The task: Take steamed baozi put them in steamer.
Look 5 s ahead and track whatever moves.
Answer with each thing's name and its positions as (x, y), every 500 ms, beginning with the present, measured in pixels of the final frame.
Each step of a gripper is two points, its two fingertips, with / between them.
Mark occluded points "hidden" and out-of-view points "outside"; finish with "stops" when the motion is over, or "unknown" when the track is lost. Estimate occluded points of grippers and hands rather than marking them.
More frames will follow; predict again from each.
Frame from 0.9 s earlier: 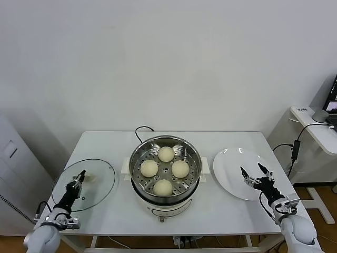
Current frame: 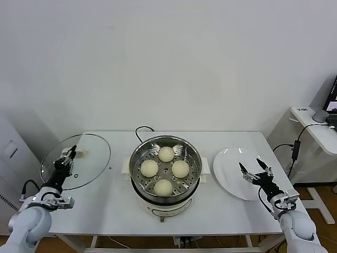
glass lid with white handle: (76, 162) (93, 153) (119, 154) (138, 157) (153, 160) (162, 164) (165, 165) stops
robot's left gripper: (74, 148)/(74, 149) (92, 137)/(92, 138) (117, 136)/(117, 137) (140, 137)/(140, 138) (153, 141)/(154, 142) (164, 145)/(164, 146) (166, 148)/(166, 149) (166, 149)/(167, 150) (163, 148)/(164, 154) (158, 142)/(170, 161) (108, 125)/(131, 135)

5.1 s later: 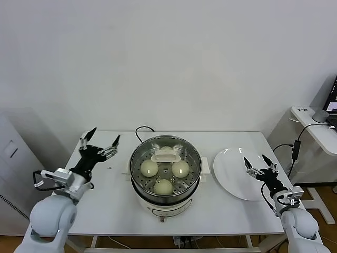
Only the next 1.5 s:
robot's left gripper: (99, 128)/(122, 135) (78, 148)/(98, 150) (73, 159)/(93, 159) (73, 162)/(93, 161)

